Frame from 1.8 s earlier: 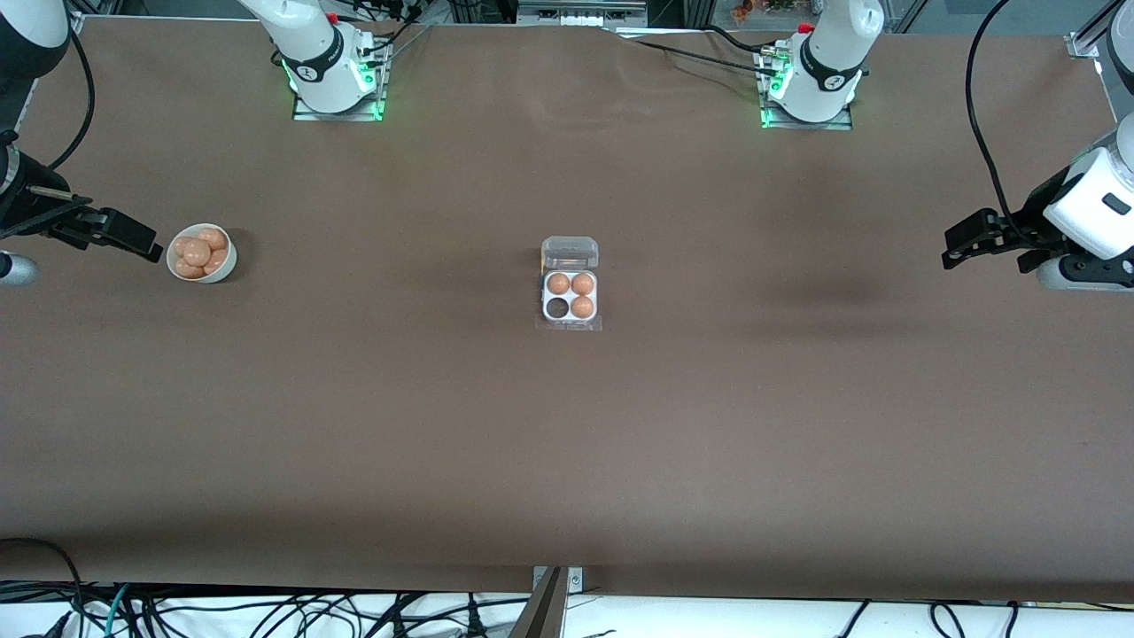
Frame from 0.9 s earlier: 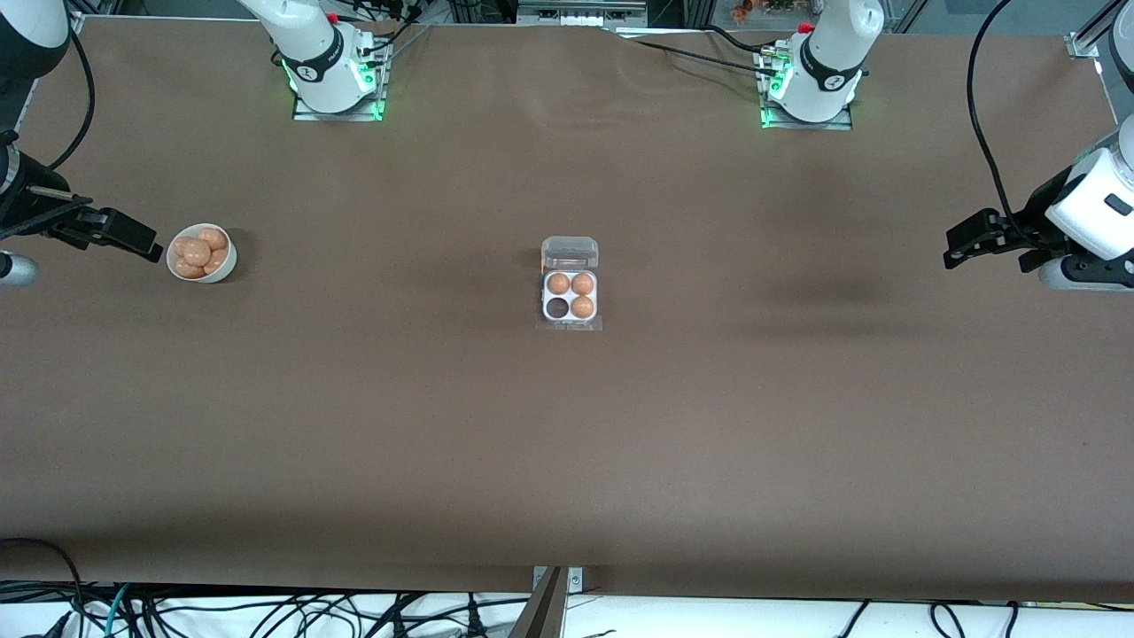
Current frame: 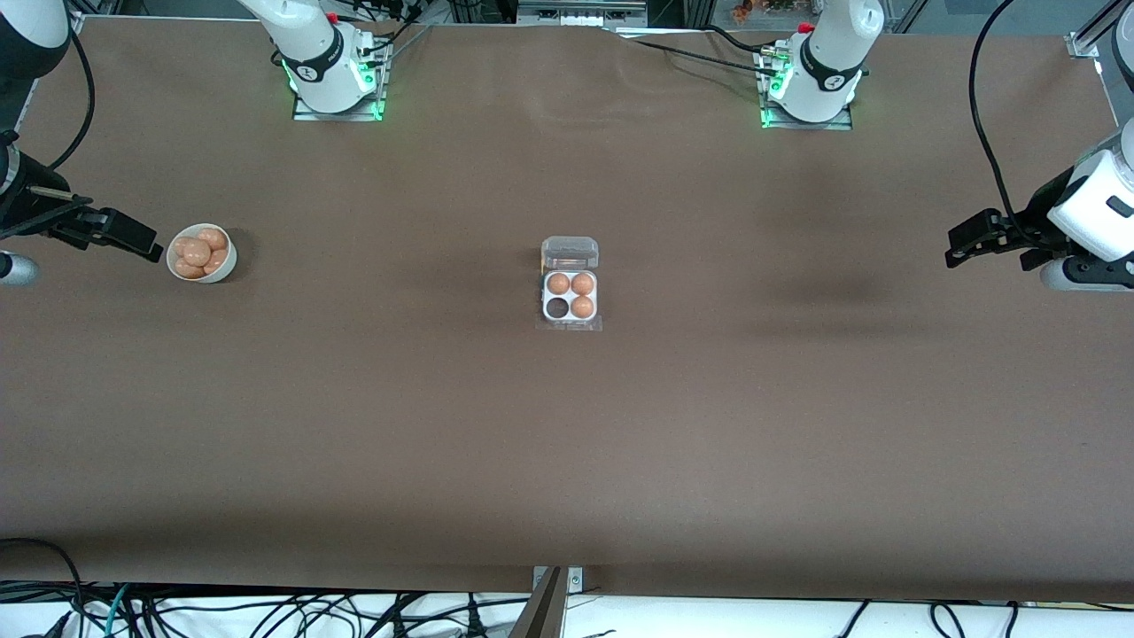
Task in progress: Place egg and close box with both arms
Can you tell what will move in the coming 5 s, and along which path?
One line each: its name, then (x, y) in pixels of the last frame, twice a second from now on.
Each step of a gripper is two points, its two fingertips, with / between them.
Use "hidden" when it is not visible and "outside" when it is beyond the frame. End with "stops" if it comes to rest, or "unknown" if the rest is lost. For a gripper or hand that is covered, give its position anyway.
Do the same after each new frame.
robot's right gripper: (90, 243)/(155, 255) (90, 243)/(155, 255) (90, 243)/(155, 255) (106, 245)/(169, 256) (116, 266)/(177, 272) (126, 268)/(180, 268) (155, 261)/(204, 255) (167, 260)/(215, 250) (170, 261)/(216, 252) (183, 261)/(207, 257) (185, 260)/(208, 255)

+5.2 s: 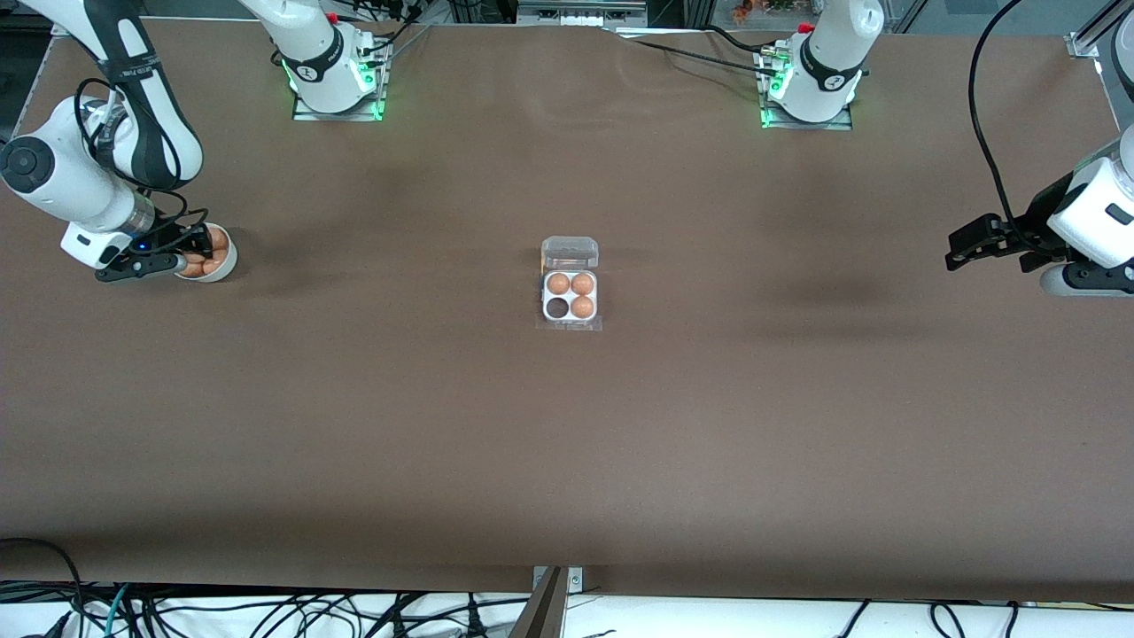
brown egg: (197, 252) (196, 252) (195, 252) (209, 262) (266, 289) (339, 308) (391, 311) (443, 315) (501, 319) (541, 317) (559, 309)
robot's right gripper: (184, 259)/(207, 254) (179, 259)/(202, 254) (170, 264)/(194, 258) (193, 270)/(215, 263) (263, 307)/(281, 303) (342, 318)/(356, 323) (393, 317)/(401, 331) (447, 311)/(450, 331) (505, 313)/(505, 337) (547, 310)/(546, 333) (561, 301)/(560, 324)

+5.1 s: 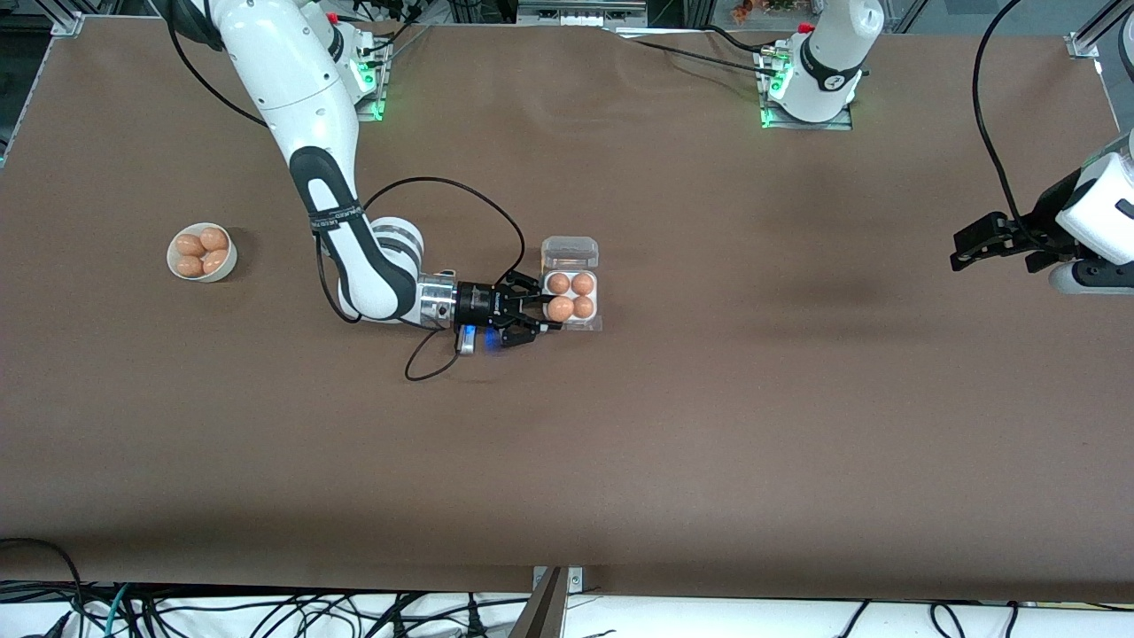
robot's left gripper: (956, 264)/(1025, 264) (956, 264)/(1025, 264) (956, 264)/(1025, 264) (956, 264)/(1025, 264) (956, 264)/(1025, 264) (953, 266)/(1022, 266) (951, 269)/(1019, 269) (930, 282)/(987, 281) (889, 256)/(906, 257) (819, 228)/(819, 228) (728, 212)/(728, 212)
robot's right gripper: (562, 300)/(561, 323) (566, 290)/(568, 311) (564, 290)/(565, 311) (561, 293)/(562, 314) (552, 289)/(556, 330) (522, 296)/(534, 333) (431, 302)/(459, 327) (305, 302)/(354, 314) (190, 252)/(253, 265) (86, 196)/(158, 214) (94, 198)/(163, 215)

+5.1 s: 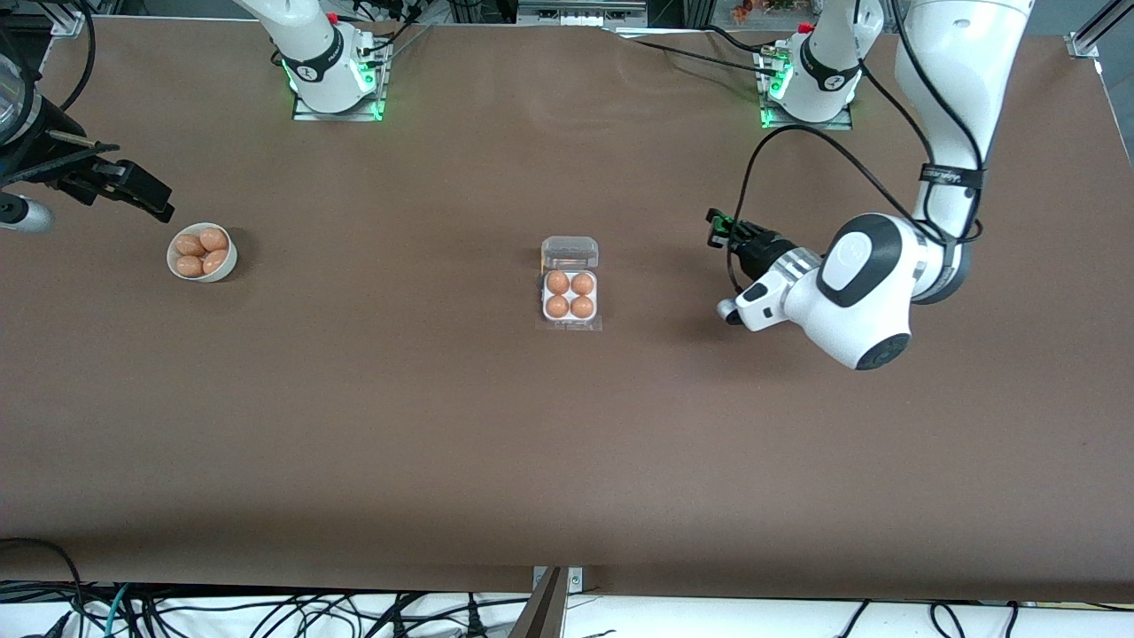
robot's left gripper: (710, 212)/(711, 212) (641, 213)/(641, 213) (600, 191)/(600, 191) (581, 179)/(581, 179) (570, 179)/(571, 179) (566, 185)/(567, 185) (571, 189)/(571, 189) (572, 198)/(573, 198) (568, 212)/(568, 212) (577, 223)/(577, 223) (572, 238)/(573, 238)

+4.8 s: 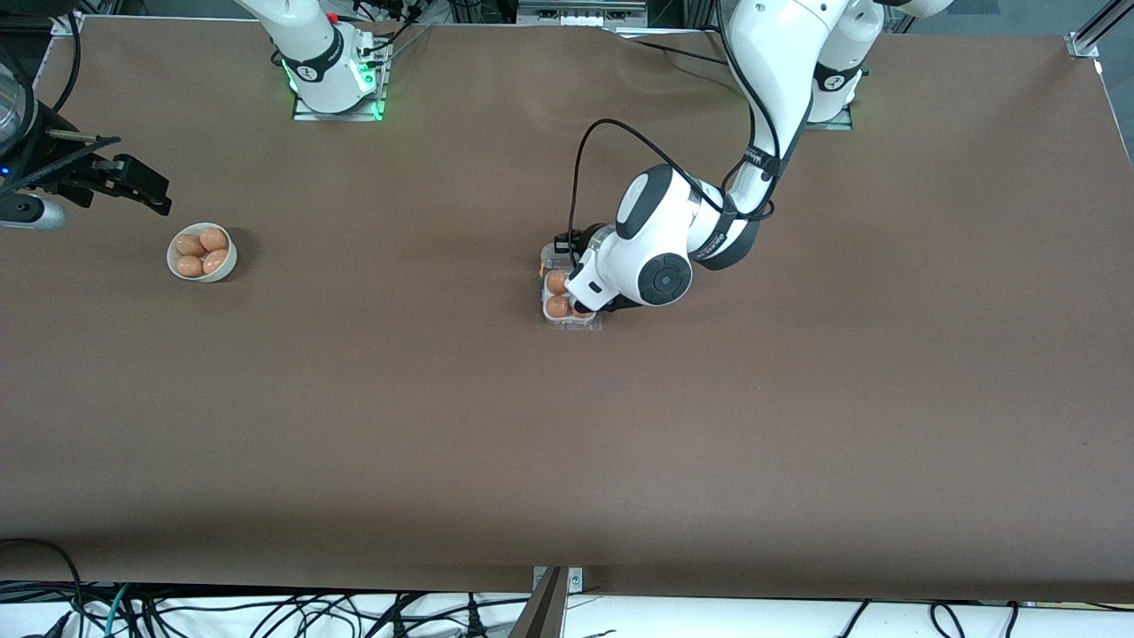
robot's left gripper: (573, 233)/(573, 233) (578, 252)/(578, 251) (584, 275)/(585, 275) (614, 302)/(642, 300) (713, 345)/(767, 331) (859, 366)/(918, 349) (934, 317)/(1006, 308) (957, 289)/(1027, 285) (944, 265)/(1011, 263) (945, 242)/(1012, 242) (950, 241)/(1019, 240)

